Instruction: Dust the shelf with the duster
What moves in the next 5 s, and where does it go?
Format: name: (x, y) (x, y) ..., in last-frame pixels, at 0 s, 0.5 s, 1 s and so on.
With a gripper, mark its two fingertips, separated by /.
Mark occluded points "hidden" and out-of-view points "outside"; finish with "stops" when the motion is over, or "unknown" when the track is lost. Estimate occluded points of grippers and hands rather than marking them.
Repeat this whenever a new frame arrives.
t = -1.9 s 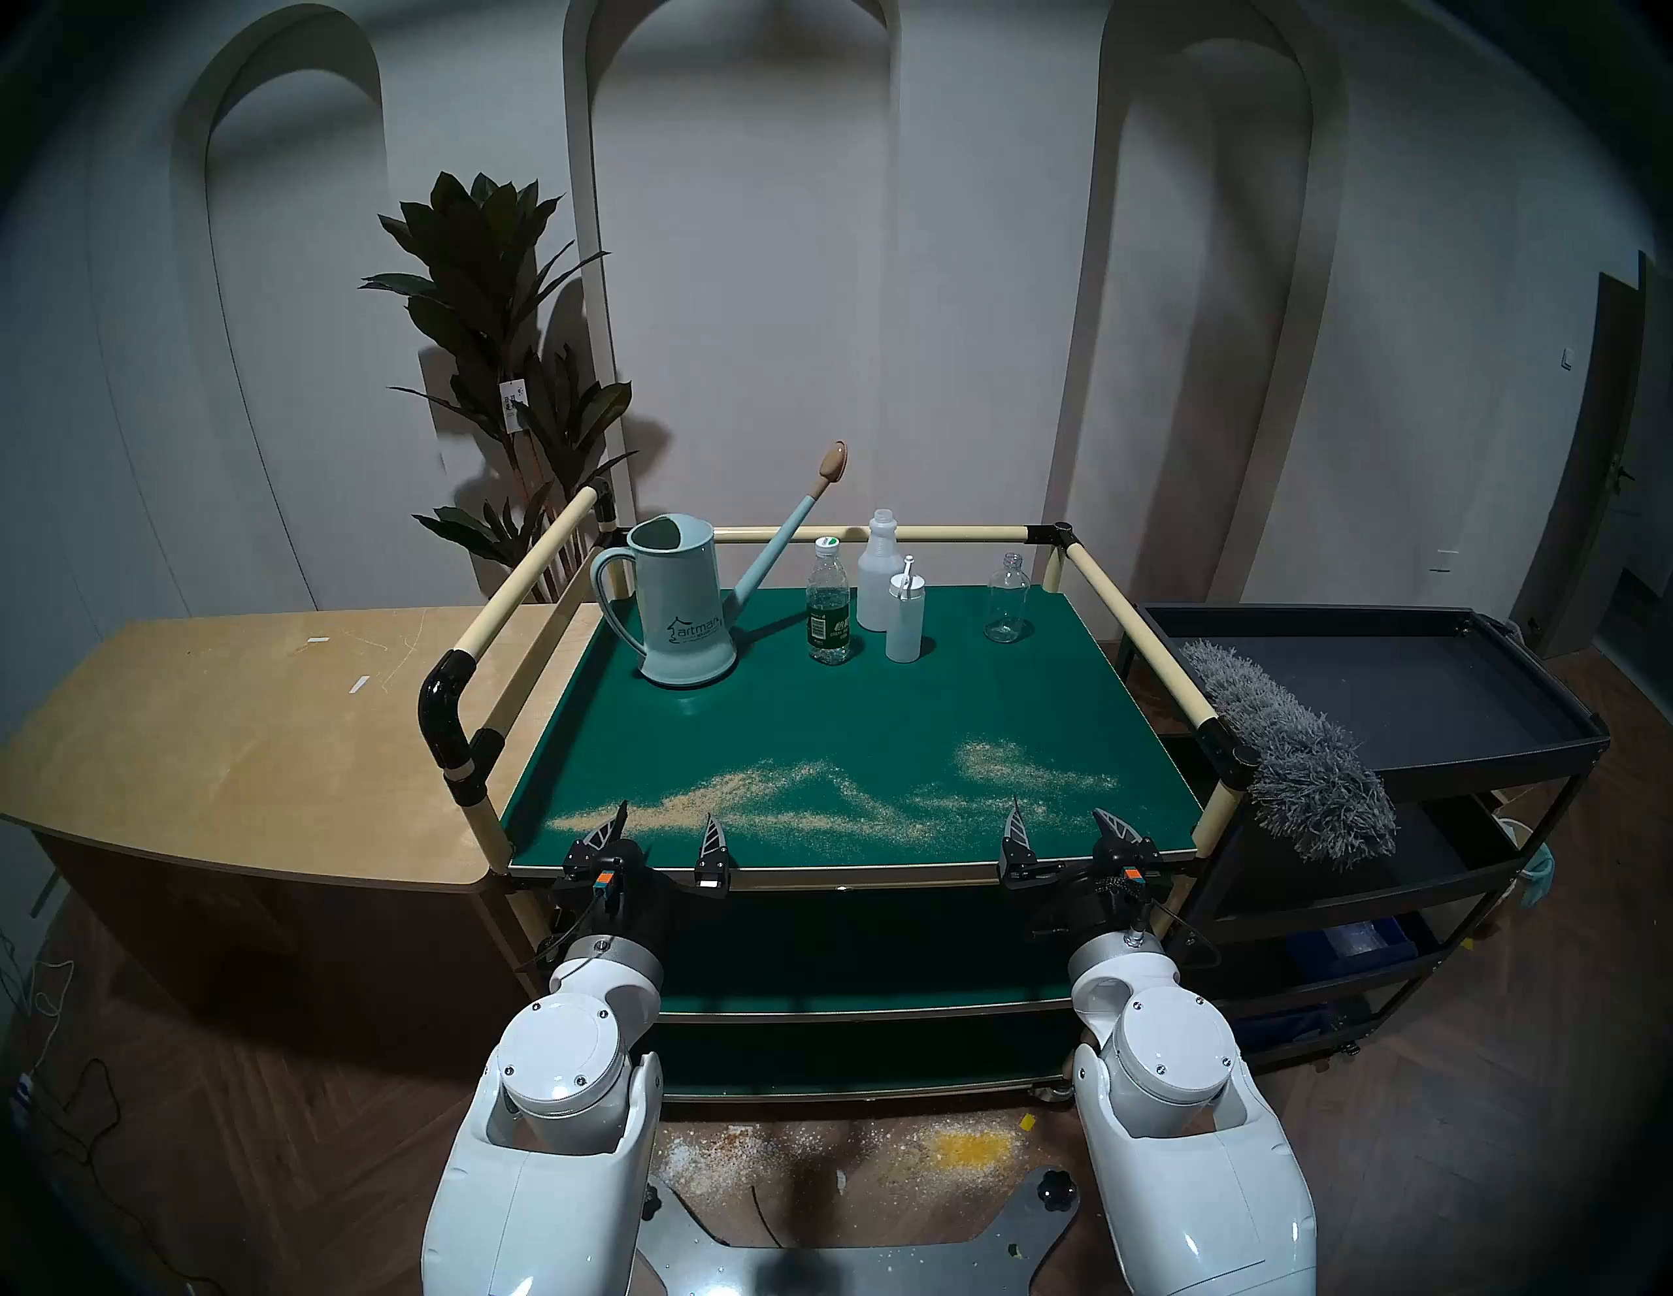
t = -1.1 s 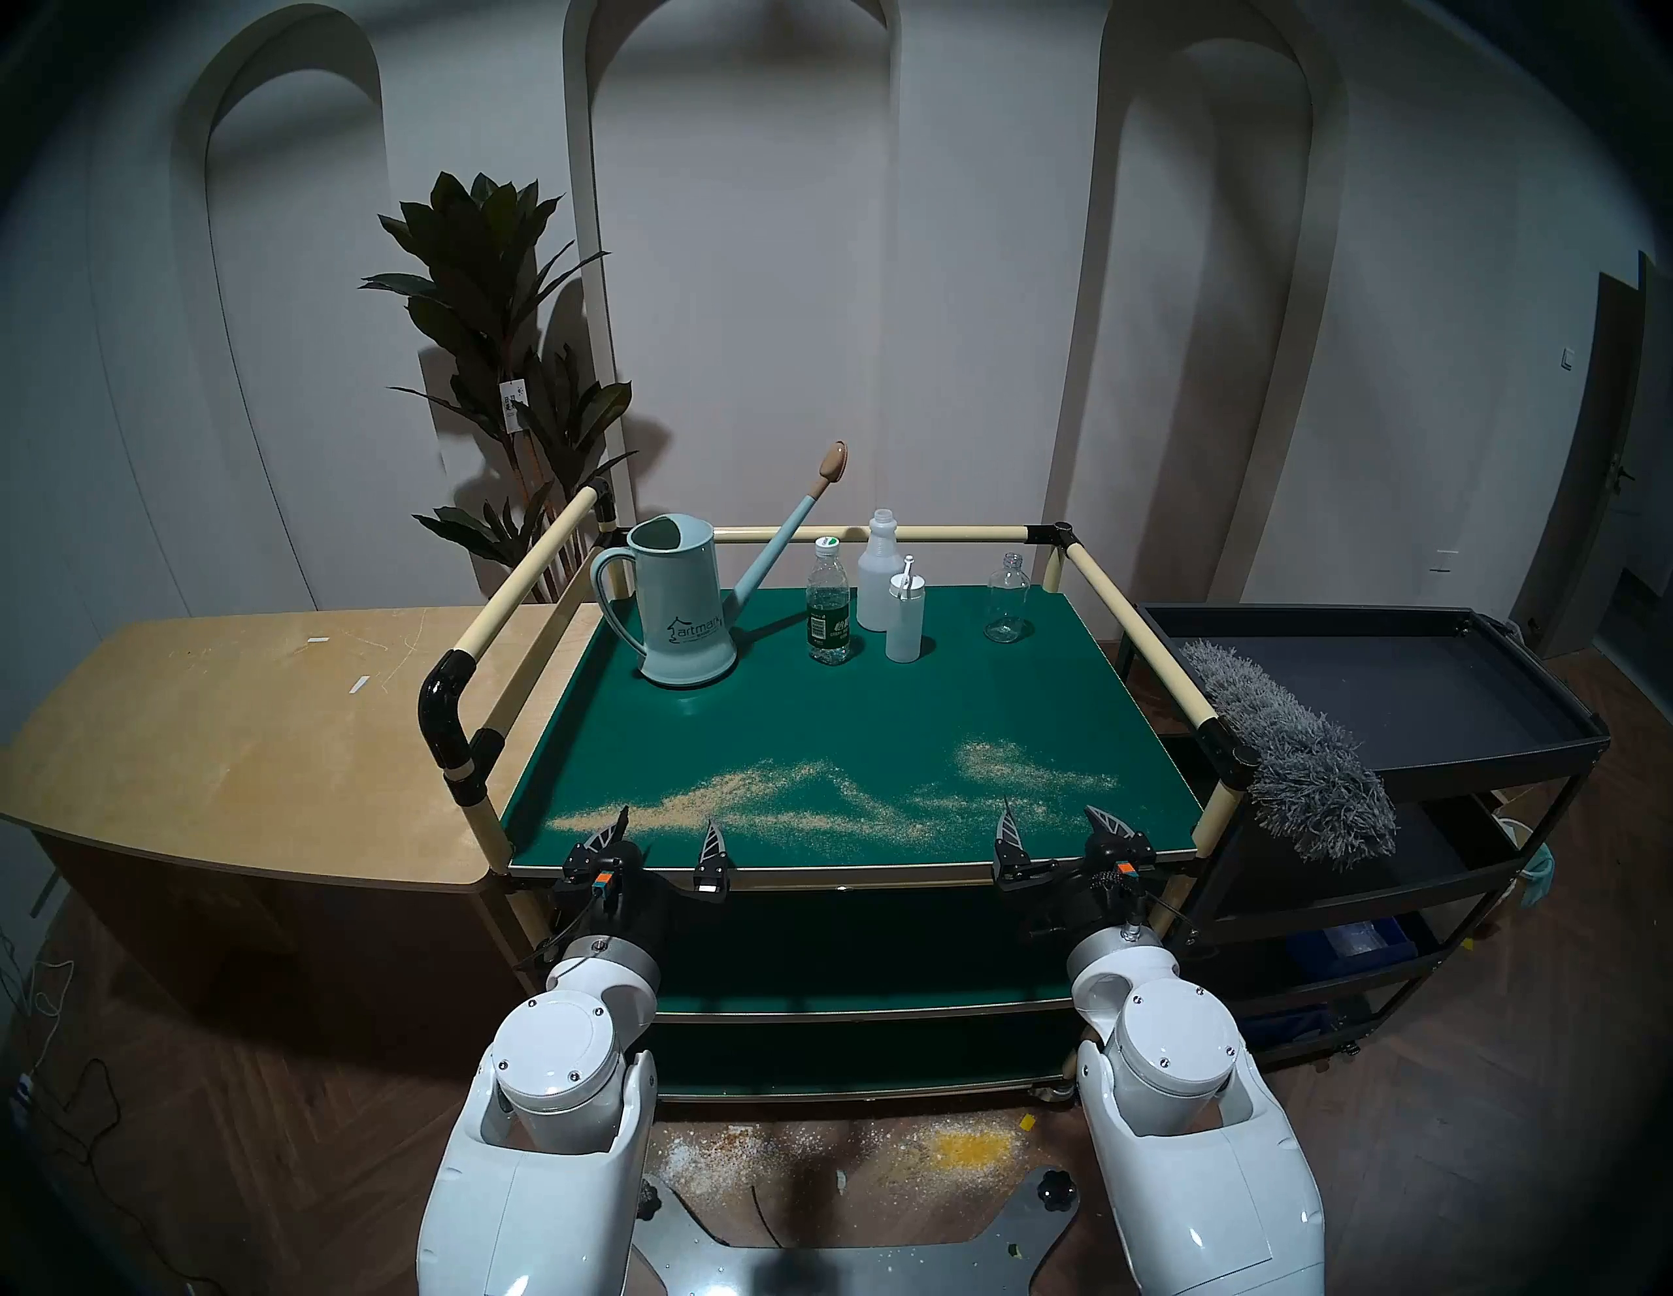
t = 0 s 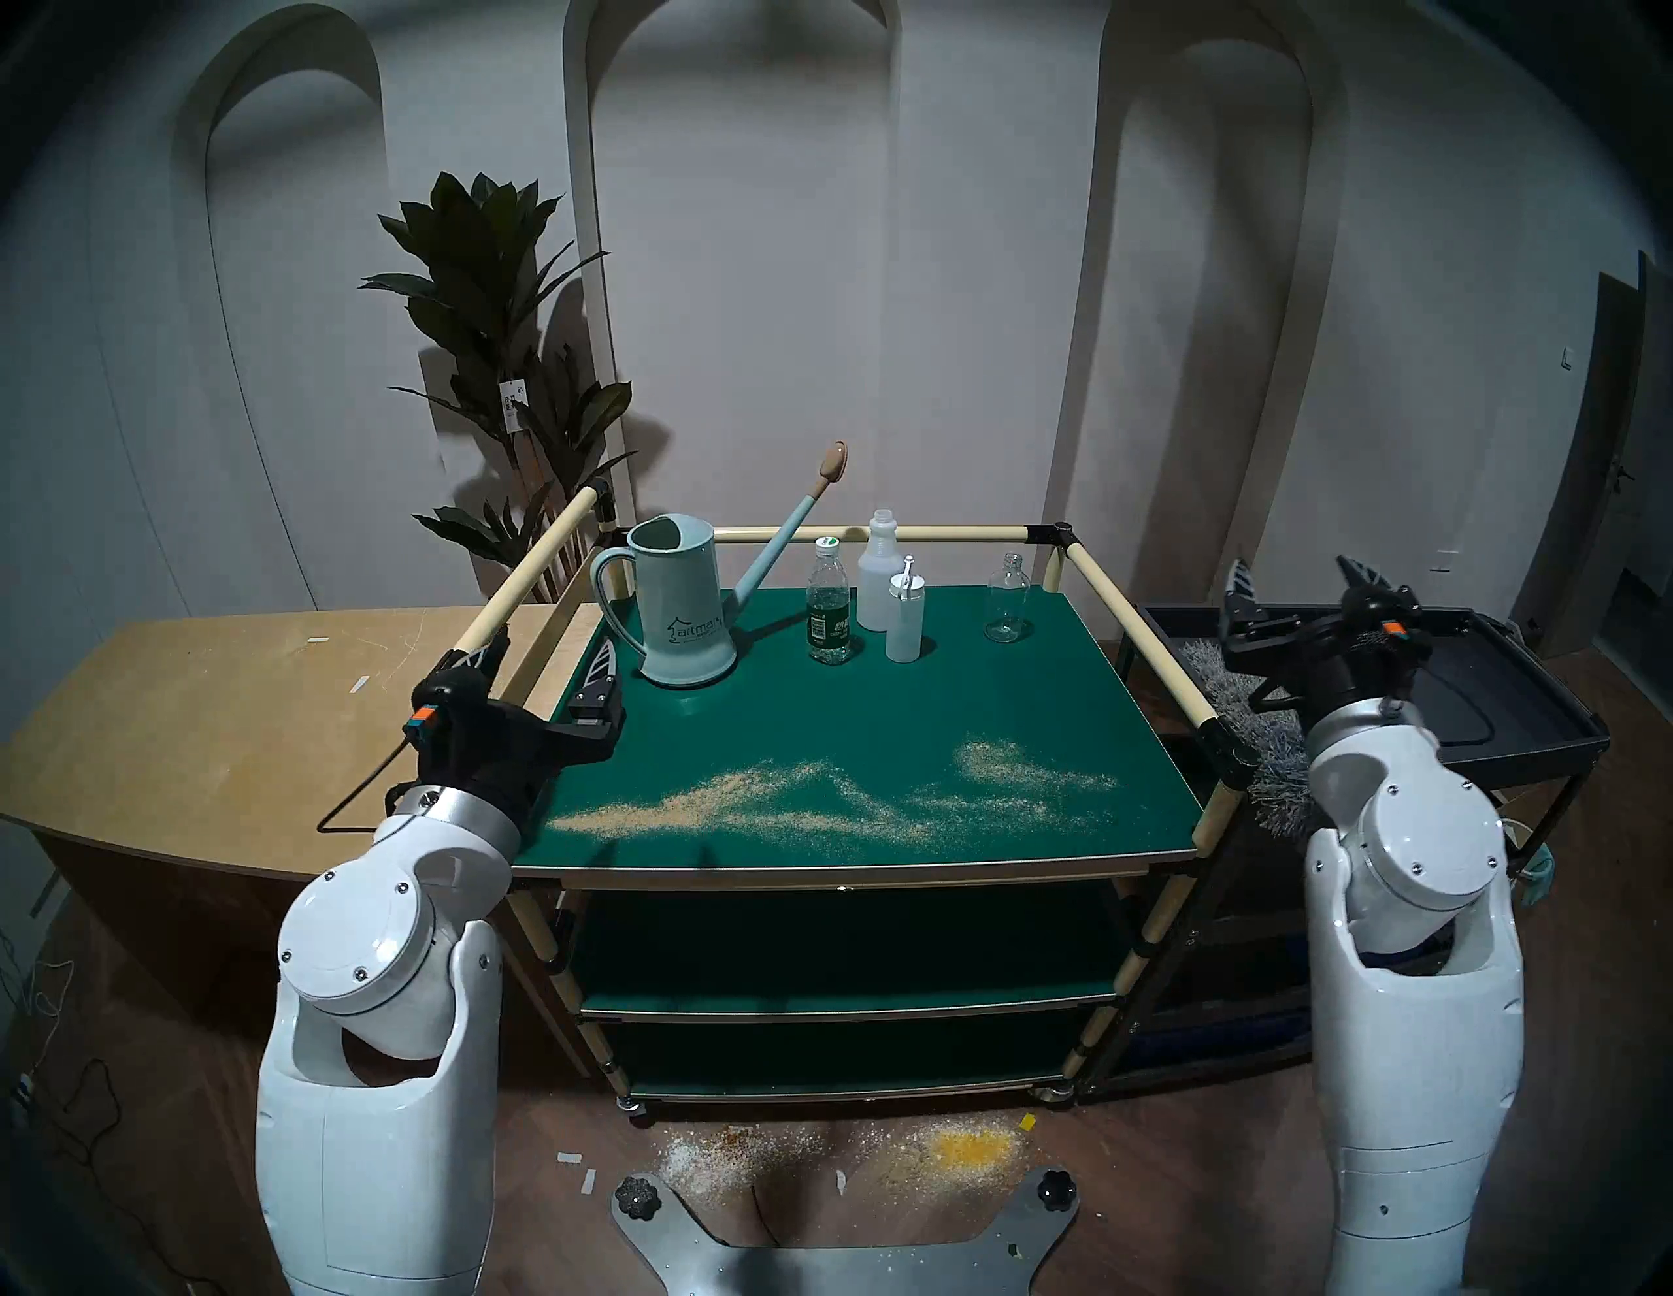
gray fluffy duster: (1286, 747) (1286, 747) (1286, 747) (1286, 747) (1286, 747) (1286, 747) (1286, 745) (1286, 742) (1286, 742) (1291, 739) (1292, 699)
robot's left gripper: (505, 644)/(598, 646) (563, 654)/(653, 659) (635, 684)/(719, 690) (647, 687)/(729, 689) (650, 686)/(732, 687) (654, 685)/(737, 690) (648, 682)/(733, 692) stops
robot's right gripper: (1325, 551)/(1228, 556) (1445, 620)/(1354, 620) (1421, 717)/(1343, 720) (1391, 731)/(1326, 730) (1386, 734)/(1320, 729) (1367, 764)/(1300, 756) (1345, 775)/(1279, 765) (1324, 774)/(1258, 764) (1326, 775)/(1260, 765) (1312, 777)/(1288, 774) (1345, 722)/(1326, 718)

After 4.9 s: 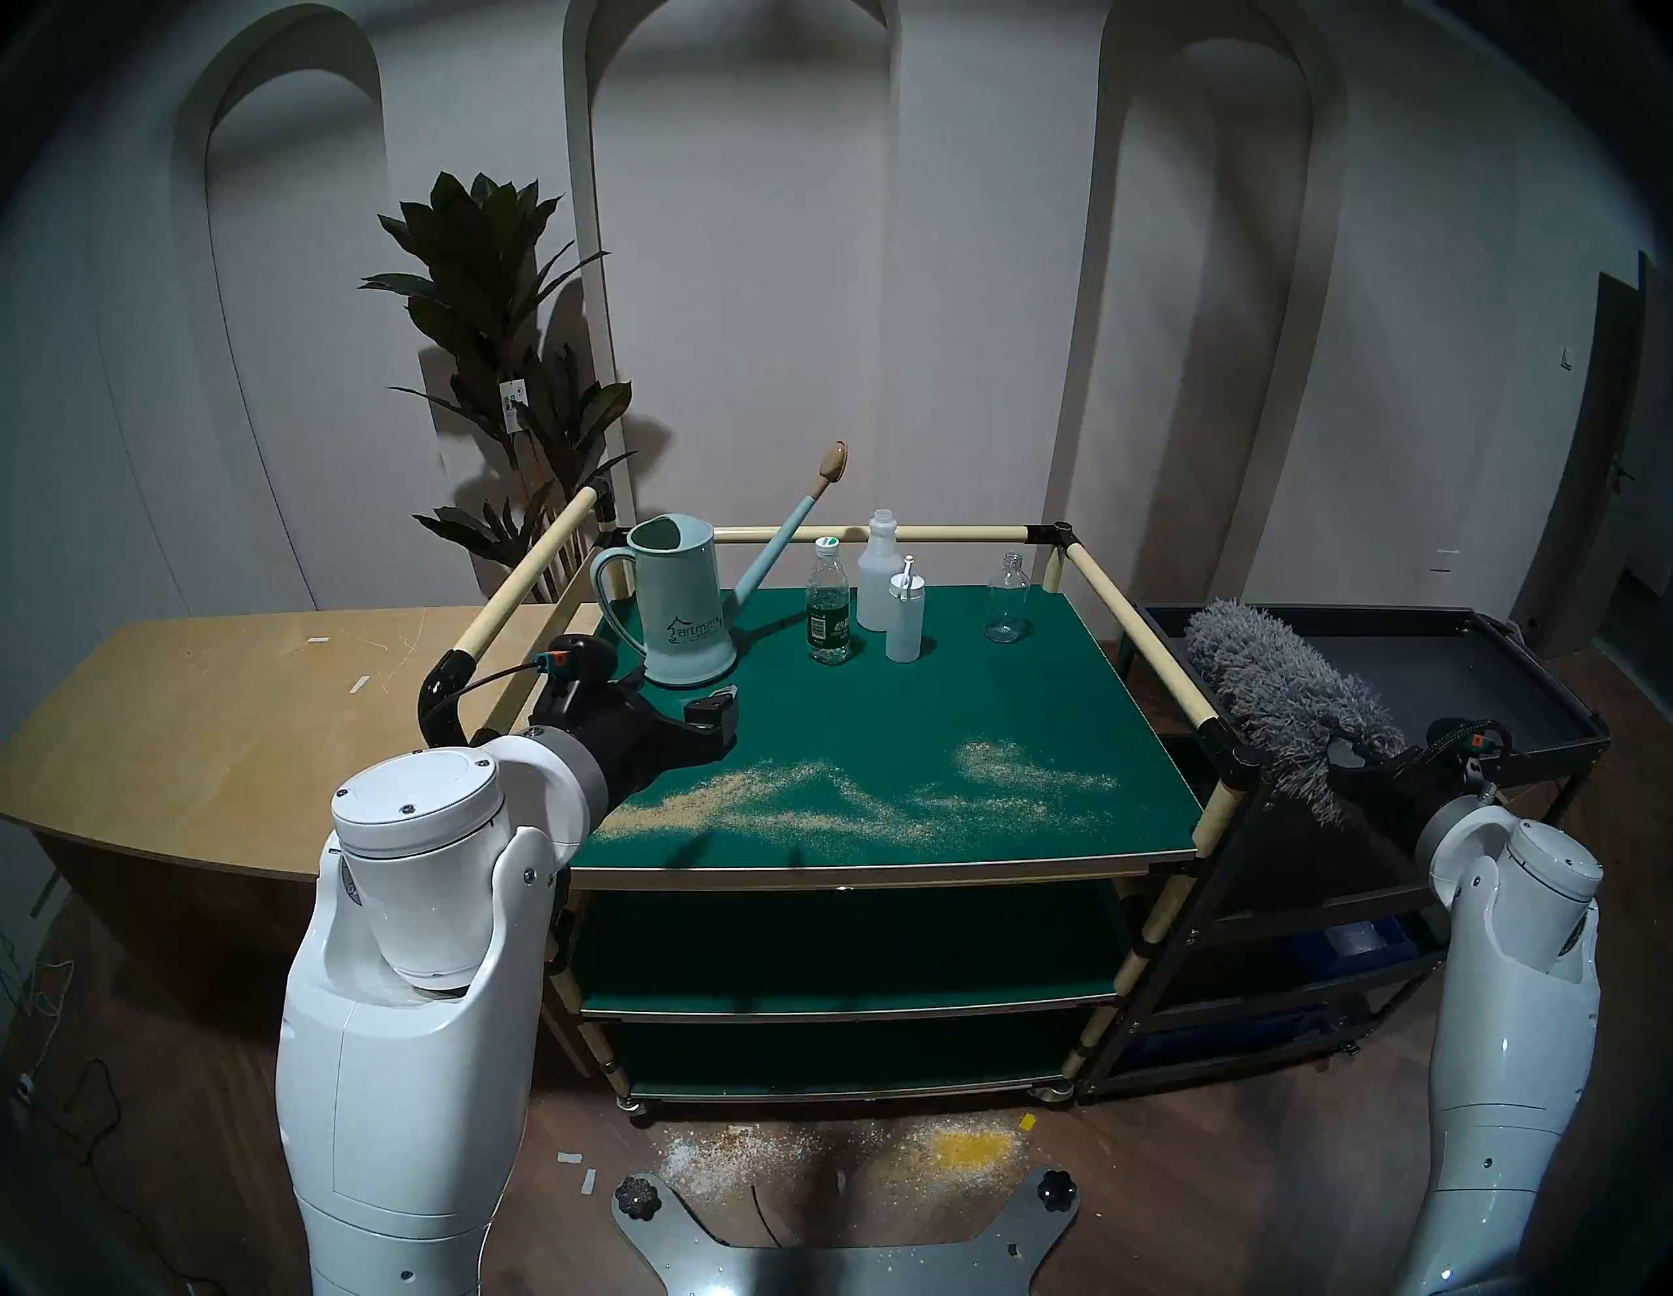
gray fluffy duster: (1304, 711) (1242, 654) (1173, 657) (1124, 729) (1136, 752) (1145, 764) (1132, 778) (1119, 781) (1108, 782) (1094, 784) (1057, 780)
robot's left gripper: (640, 684)/(724, 691) (616, 672)/(701, 674) (556, 654)/(641, 651) (527, 665)/(612, 659) (519, 669)/(603, 662) (529, 674)/(613, 667) (529, 676)/(612, 669) (501, 679)/(586, 668) (484, 693)/(570, 679) (466, 699)/(554, 683) (440, 704)/(530, 685)
robot's right gripper: (1338, 736)/(1319, 732) (1315, 667)/(1296, 663) (1204, 671)/(1185, 671) (1158, 767)/(1137, 770) (1180, 780)/(1159, 784) (1188, 807)/(1167, 812) (1171, 851)/(1152, 856) (1147, 856)/(1129, 862) (1134, 860)/(1118, 864) (1116, 861)/(1101, 865) (1079, 865)/(1075, 865)

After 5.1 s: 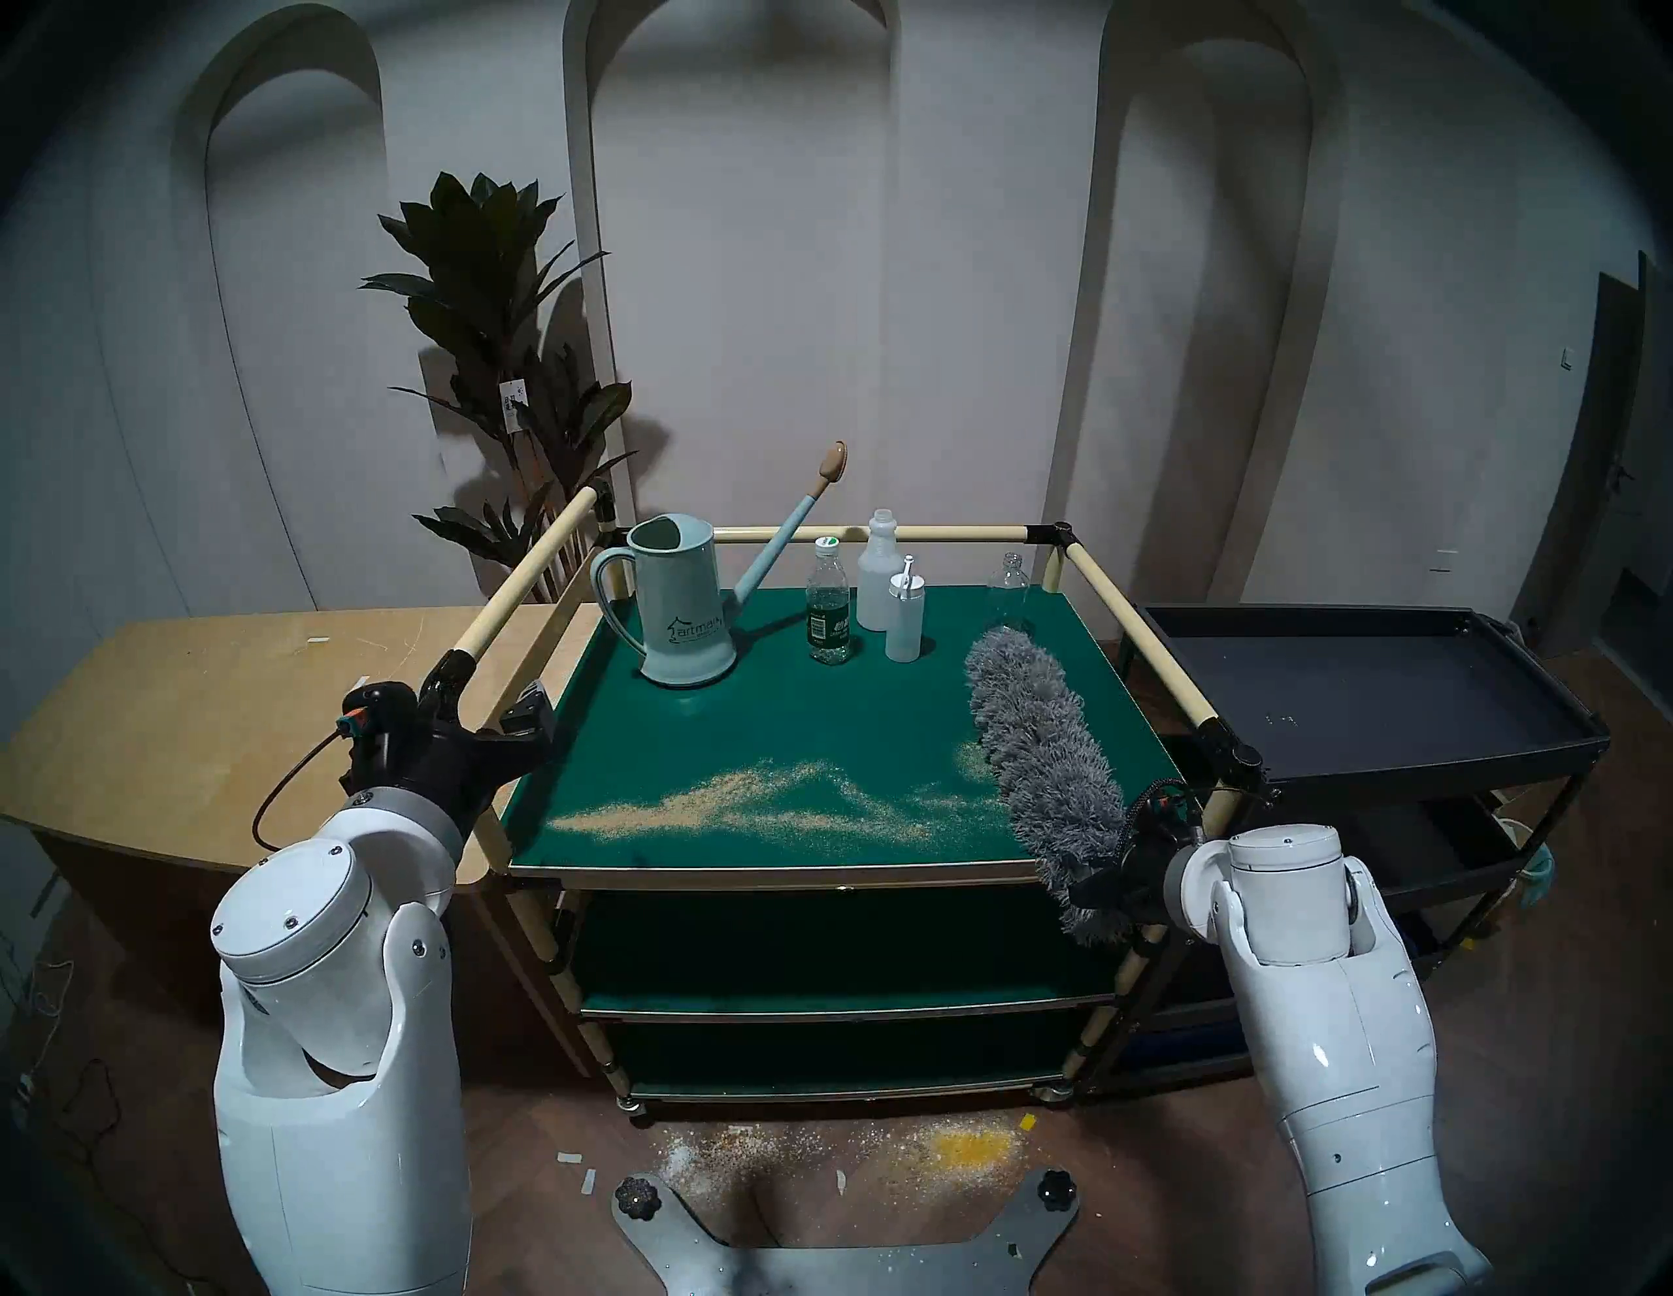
gray fluffy duster: (1048, 779) (1026, 787) (987, 791) (938, 796) (895, 800) (853, 801) (810, 794) (771, 781) (820, 766) (869, 750) (854, 756)
tan powdery dust: (792, 802) (783, 802) (767, 804) (746, 807) (729, 807) (714, 808) (704, 811) stops
robot's left gripper: (434, 706)/(525, 687) (423, 720)/(515, 699) (405, 722)/(499, 700) (365, 741)/(461, 713) (323, 772)/(420, 738) (292, 819)/(388, 777) (267, 858)/(359, 808) (237, 896)/(324, 837) (236, 918)/(318, 855) (273, 898)/(357, 839) (279, 899)/(361, 840)
robot's right gripper: (1071, 865)/(1067, 866) (1046, 866)/(1043, 867) (1010, 867)/(1007, 868) (966, 872)/(963, 873) (928, 876)/(925, 878) (889, 880)/(886, 882) (851, 879)/(849, 881) (831, 852)/(828, 855) (859, 808)/(857, 810) (930, 804)/(928, 806) (925, 821)/(923, 823)

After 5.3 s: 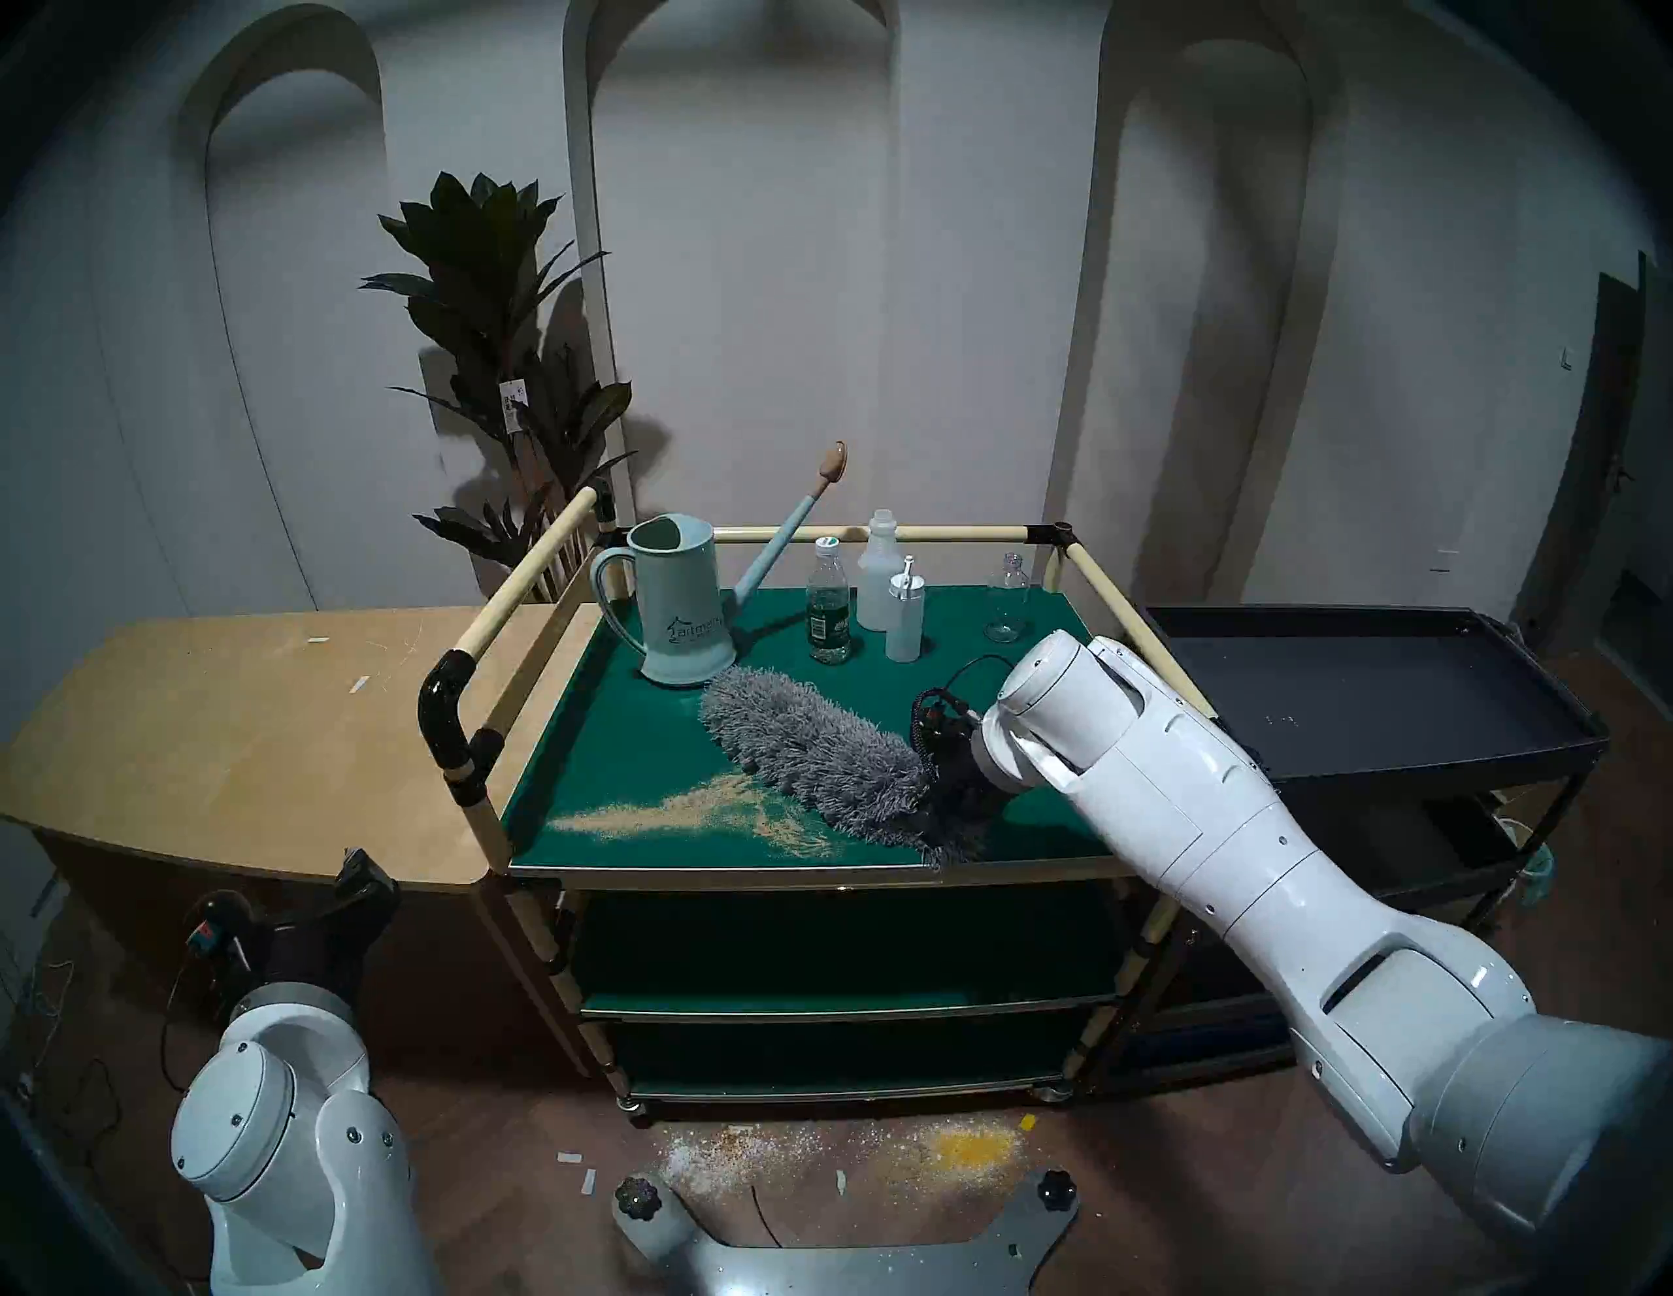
gray fluffy duster: (836, 763) (797, 771) (735, 797) (692, 886) (664, 1022) (667, 1011) (839, 882) (1011, 752) (1113, 742) (1126, 786) (1096, 800)
tan powdery dust: (701, 813) (695, 818) (667, 831) hidden hidden hidden hidden (732, 1152) stops
robot's left gripper: (261, 921)/(341, 859) (229, 958)/(300, 892) (198, 1014)/(248, 948) outside/(217, 1013) outside/(244, 1056) (254, 1130)/(275, 1078) (237, 1033)/(300, 966) (282, 891)/(366, 833) (341, 803)/(432, 758) (354, 788)/(444, 756) (322, 781)/(411, 752)
robot's right gripper: (907, 824)/(906, 826) (879, 829)/(878, 832) (829, 850)/(827, 853) (787, 897)/(786, 901) (786, 1030)/(786, 1034) (811, 1035)/(811, 1040) (942, 856)/(941, 860) (1085, 774)/(1084, 777) (1193, 780)/(1191, 783) (1200, 840)/(1198, 842) (1196, 869)/(1195, 872)

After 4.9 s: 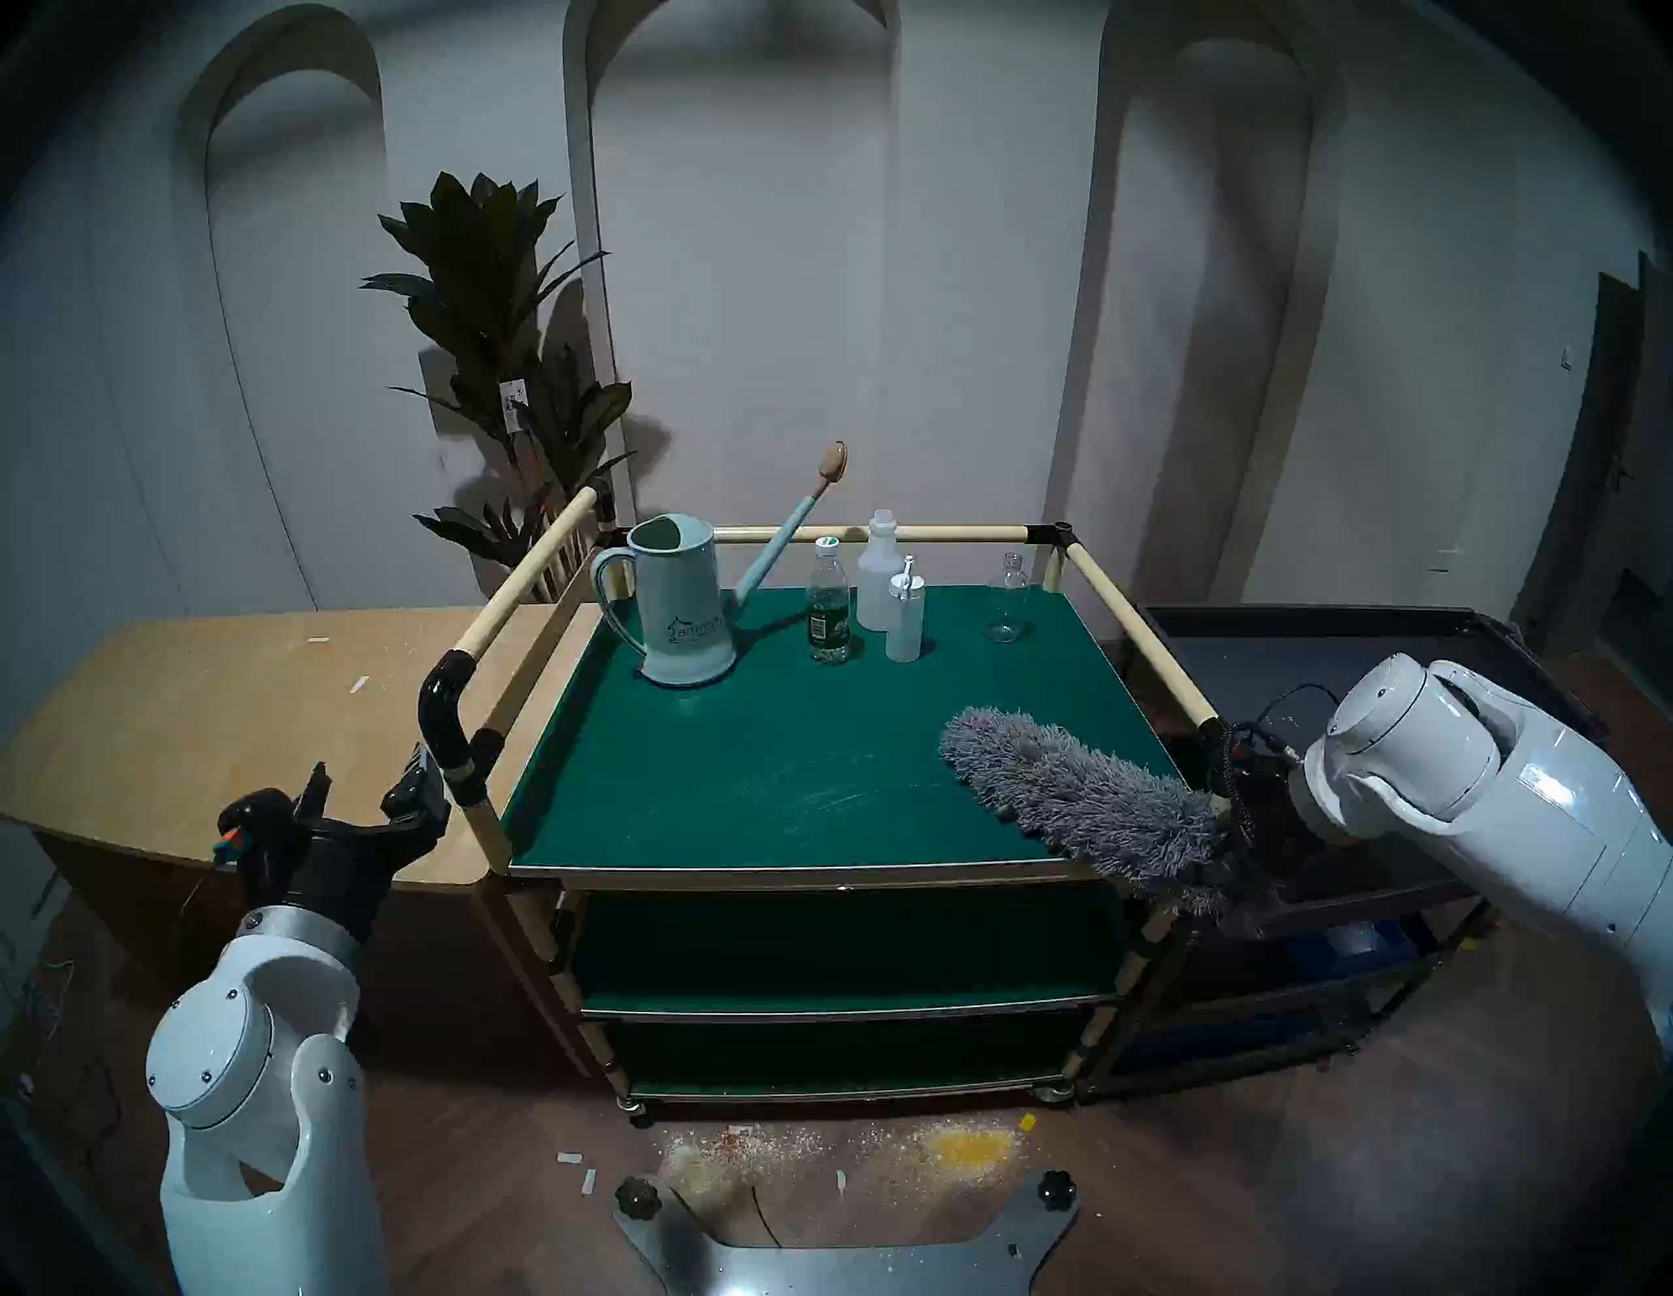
gray fluffy duster: (1100, 805) (1080, 779) (1059, 753) (1043, 730) (1045, 725) (1052, 734) (1060, 751) (1025, 756) (974, 758) (911, 762) (858, 775)
robot's left gripper: (323, 783)/(412, 754) (338, 771)/(424, 745) (331, 768)/(414, 744) (286, 794)/(366, 764) (299, 802)/(376, 772) (331, 789)/(408, 762) (344, 774)/(424, 749) (295, 785)/(379, 754) (248, 836)/(329, 798) (200, 895)/(272, 849) (171, 958)/(225, 909)
robot's right gripper: (1193, 868)/(1191, 871) (1215, 858)/(1213, 860) (1169, 840)/(1167, 842) (1104, 801)/(1101, 803) (1099, 805)/(1096, 807) (1100, 804)/(1097, 805) (1130, 821)/(1127, 823) (1091, 828)/(1089, 830) (1050, 826)/(1048, 829) (998, 823)/(996, 826) (938, 843)/(937, 847)

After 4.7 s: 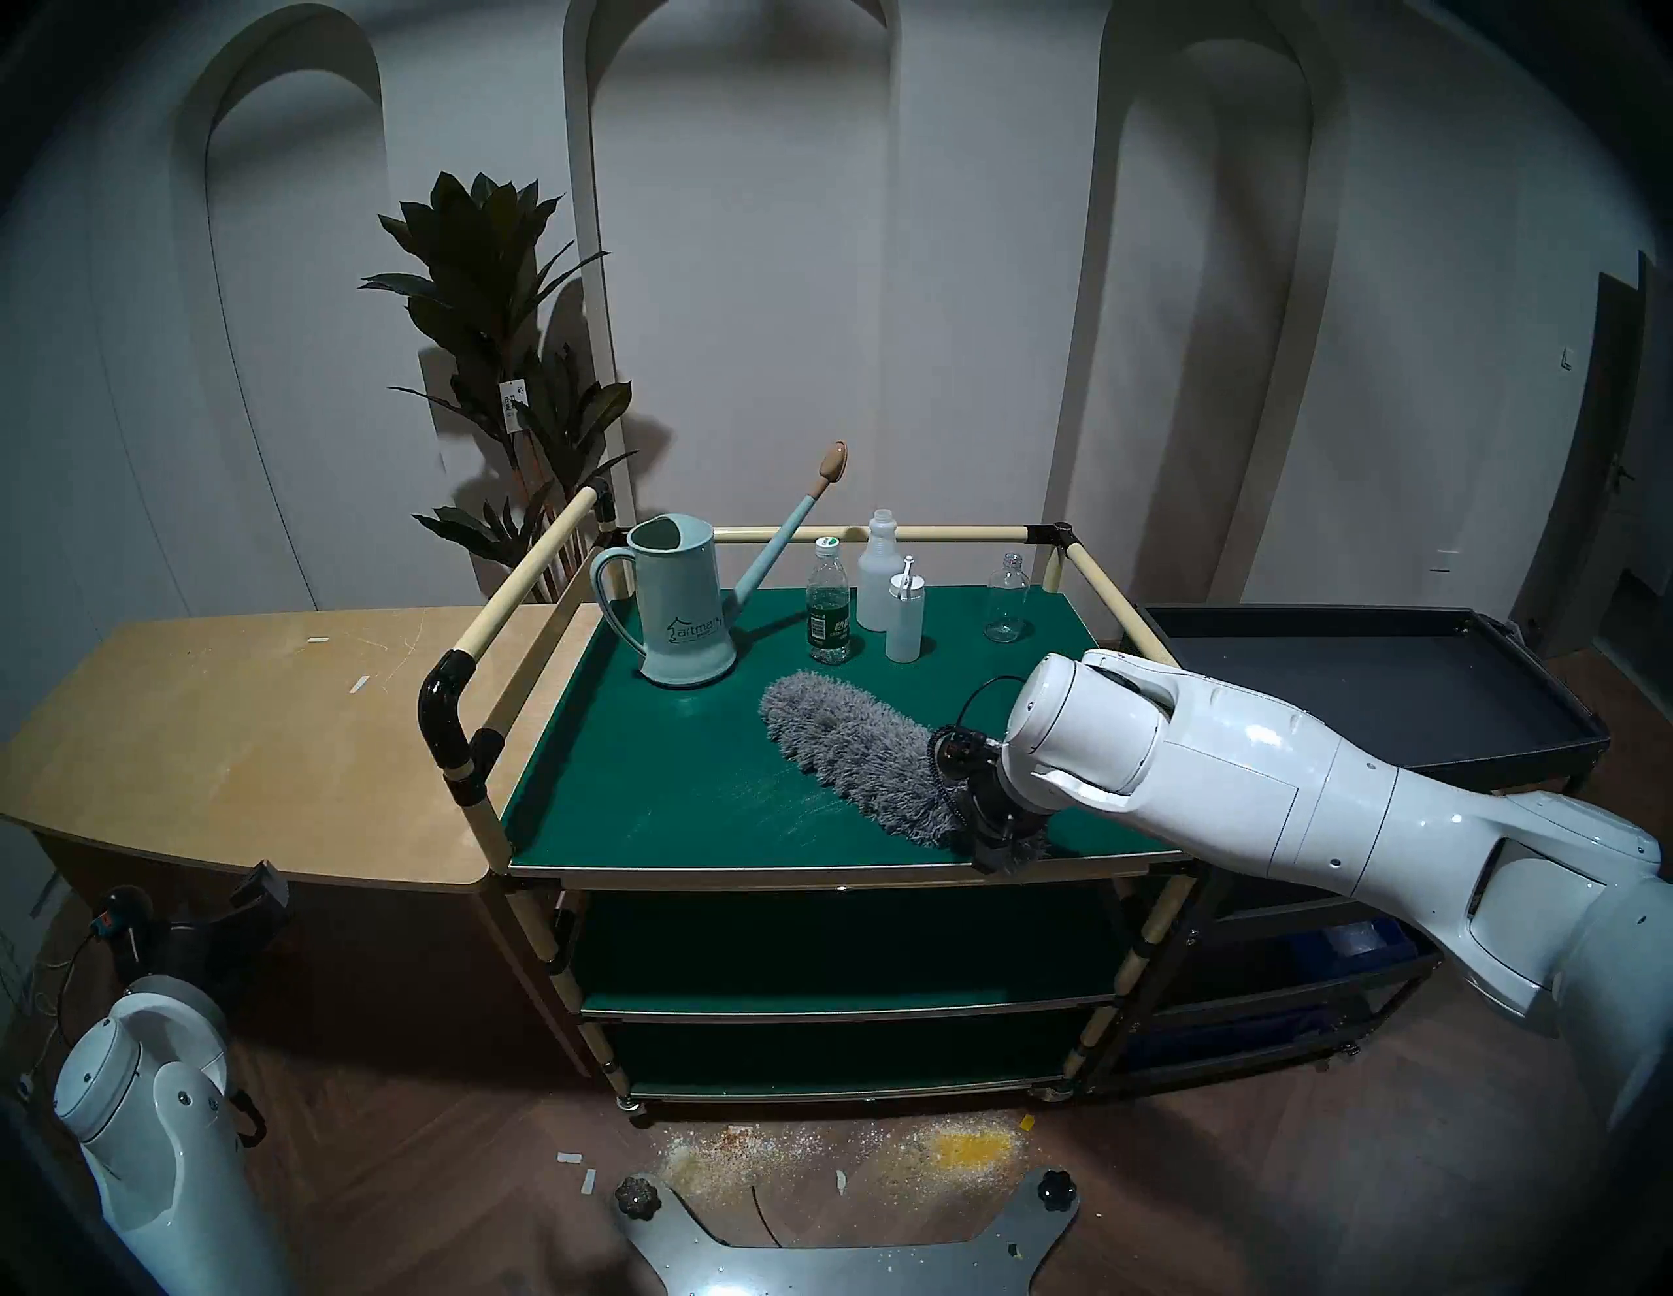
gray fluffy duster: (884, 766) (841, 781) (813, 791) (782, 808) (733, 986) (668, 1125) (633, 1015) (722, 803) (877, 626) (1051, 524) (1213, 530)
robot's left gripper: (186, 921)/(252, 873) (169, 982)/(214, 934) outside/(190, 995) outside/(191, 1036) outside outside outside outside/(134, 860) (133, 790)/(203, 744) (227, 684)/(318, 651) (350, 603)/(445, 588)
robot's right gripper: (969, 829)/(967, 833) (934, 846)/(933, 849) (898, 861)/(897, 865) (871, 873)/(871, 877) (827, 979)/(828, 983) (794, 1110)/(795, 1114) (757, 1027)/(758, 1032) (827, 821)/(827, 825) (964, 654)/(963, 657) (1121, 563)/(1118, 566) (1289, 577)/(1286, 579)

